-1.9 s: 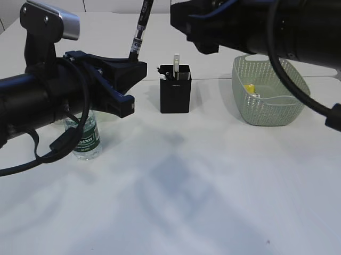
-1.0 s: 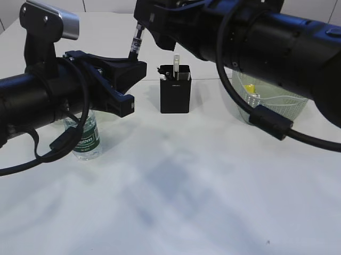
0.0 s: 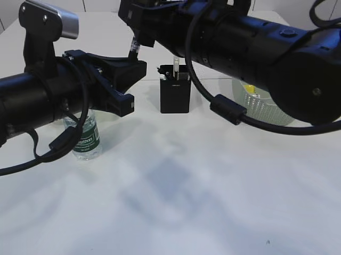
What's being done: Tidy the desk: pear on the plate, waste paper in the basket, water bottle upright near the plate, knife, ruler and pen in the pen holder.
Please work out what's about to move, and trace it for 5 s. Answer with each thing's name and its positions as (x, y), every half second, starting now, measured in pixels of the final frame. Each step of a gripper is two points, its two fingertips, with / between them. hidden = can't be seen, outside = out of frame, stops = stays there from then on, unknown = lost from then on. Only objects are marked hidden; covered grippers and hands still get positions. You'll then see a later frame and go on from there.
black pen: (139, 33) (138, 32) (138, 29) (140, 29) (145, 32) (178, 20) (206, 4) (193, 16) (184, 36) (183, 55) (181, 71)
robot's left gripper: (138, 67)/(141, 68) (138, 67)/(141, 68) (138, 64)/(142, 66) (128, 58)/(151, 67) (109, 53)/(134, 61) (39, 29)/(67, 31) outside outside outside stops
robot's right gripper: (132, 11)/(158, 18) (140, 14)/(149, 16) (141, 8)/(146, 9) (142, 9)/(148, 11) (147, 12)/(152, 13) (182, 6)/(187, 7) outside (196, 4)/(201, 4) (187, 25)/(190, 25) (184, 45)/(187, 44) (180, 46)/(191, 44)

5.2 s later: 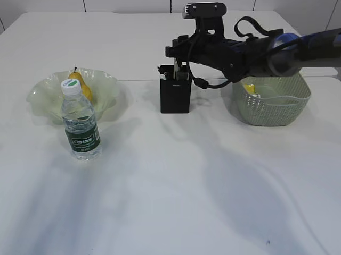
robot's right gripper: (180, 46)/(192, 45) (196, 36)/(209, 35) (235, 29)/(250, 27) (275, 24)/(294, 21) (311, 76)/(332, 71) outside outside outside outside stops

